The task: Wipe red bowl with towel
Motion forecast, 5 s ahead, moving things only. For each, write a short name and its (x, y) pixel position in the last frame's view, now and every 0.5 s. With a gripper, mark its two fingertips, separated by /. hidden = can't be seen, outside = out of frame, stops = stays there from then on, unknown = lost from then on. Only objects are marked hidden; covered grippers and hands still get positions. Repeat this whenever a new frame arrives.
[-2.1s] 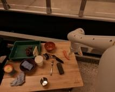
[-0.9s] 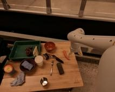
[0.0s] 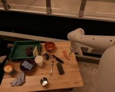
robot's right gripper: (69, 56)/(82, 55) (67, 55)/(79, 53) (53, 53)/(65, 50) (39, 58)/(51, 51) (39, 58)/(51, 51) (29, 62)/(41, 53) (16, 70)/(27, 58) (10, 77)/(19, 64) (9, 78)/(18, 64) (6, 81)/(14, 68) (10, 85)/(17, 72)

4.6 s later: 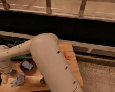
gray-blue towel: (19, 80) (19, 80) (19, 80) (19, 80) (19, 83) (18, 85) (20, 83) (23, 77) (31, 71) (37, 69) (42, 67)
robot's right gripper: (7, 82)/(14, 69) (10, 85)/(18, 72) (10, 85)/(18, 72) (13, 88)/(20, 76) (15, 86)/(20, 78) (18, 83)/(19, 81) (19, 81)/(19, 80) (19, 73)/(20, 73) (30, 66)/(31, 66) (43, 63)/(43, 62) (42, 63)/(43, 63)

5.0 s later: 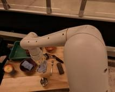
gray-blue towel: (42, 67) (45, 61) (48, 55) (51, 50) (50, 48) (50, 45) (50, 44) (50, 45) (49, 45) (49, 44) (49, 46)
robot's right gripper: (42, 63)/(43, 63) (47, 57)/(47, 56) (52, 49)/(53, 49) (53, 47)/(54, 47) (53, 47)/(54, 47) (53, 43)/(53, 43) (53, 40)/(53, 40) (51, 42)/(52, 42) (53, 41)/(53, 41) (50, 41)/(50, 40) (50, 42)/(50, 42)

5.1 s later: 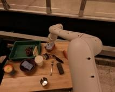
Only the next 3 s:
gray-blue towel: (50, 46) (50, 45) (45, 44) (47, 45) (49, 46) (47, 44) (46, 43)
robot's right gripper: (51, 43)/(52, 42) (52, 42)/(52, 42) (45, 41)/(45, 41) (45, 42)/(45, 42) (50, 42)/(51, 42) (48, 40)/(49, 40) (46, 40)/(46, 40)

